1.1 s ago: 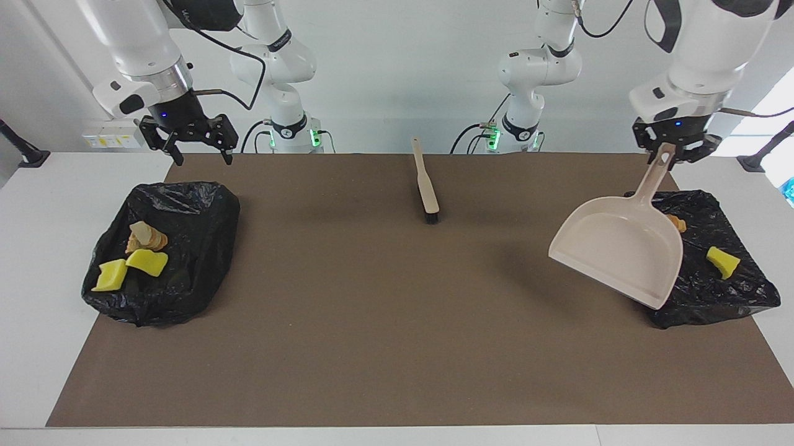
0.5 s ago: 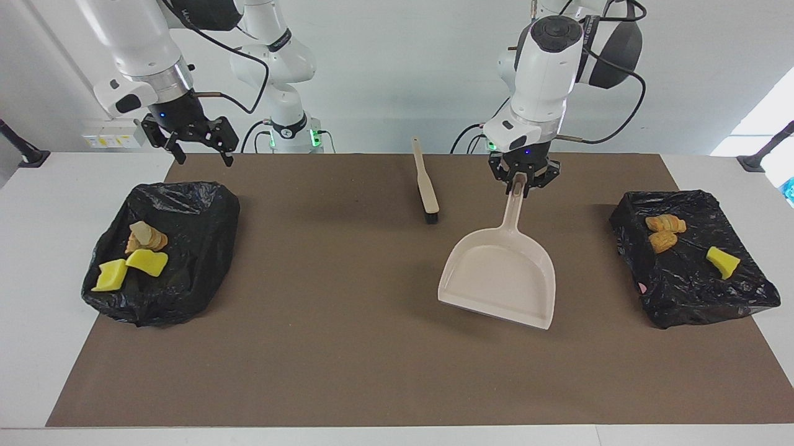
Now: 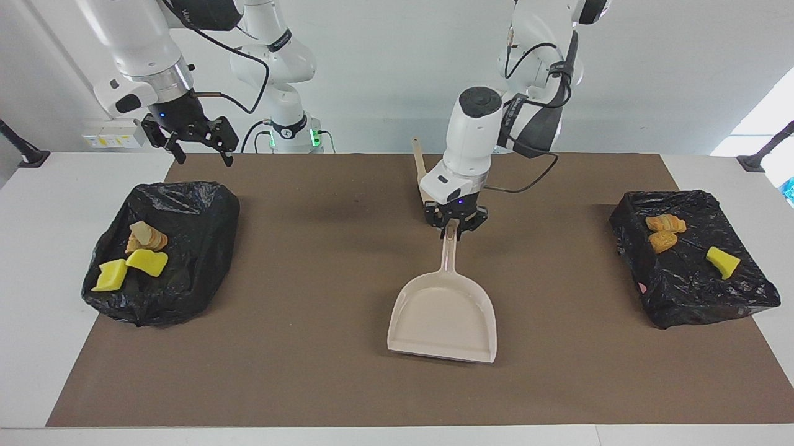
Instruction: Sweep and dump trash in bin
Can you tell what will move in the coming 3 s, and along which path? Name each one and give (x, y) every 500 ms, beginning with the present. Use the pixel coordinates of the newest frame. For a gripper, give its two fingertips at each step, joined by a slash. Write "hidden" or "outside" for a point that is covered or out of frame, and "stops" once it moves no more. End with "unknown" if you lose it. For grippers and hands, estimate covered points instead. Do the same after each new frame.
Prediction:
beige dustpan: (443, 311) (417, 310) stops
robot's left gripper: (442, 238)/(456, 239) (417, 240)/(429, 242) (411, 241)/(424, 243) (432, 235)/(468, 234) (540, 208)/(578, 202) (589, 194)/(629, 191) (615, 153)/(658, 150)

